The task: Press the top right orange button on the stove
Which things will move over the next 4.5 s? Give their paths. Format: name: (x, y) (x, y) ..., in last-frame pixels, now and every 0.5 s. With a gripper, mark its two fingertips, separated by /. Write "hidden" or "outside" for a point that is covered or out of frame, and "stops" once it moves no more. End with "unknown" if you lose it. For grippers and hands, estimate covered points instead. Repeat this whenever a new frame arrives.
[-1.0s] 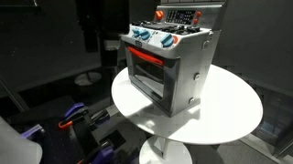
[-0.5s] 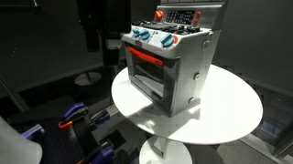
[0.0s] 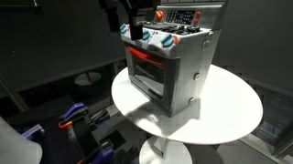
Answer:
black robot gripper: (115, 31)/(136, 39) (143, 15)/(167, 17) (168, 15)/(191, 17) (184, 13)/(205, 15) (190, 15)/(211, 17) (194, 16)/(213, 19) (193, 16)/(213, 18) (193, 16)/(212, 18) (180, 7)/(202, 8) outside

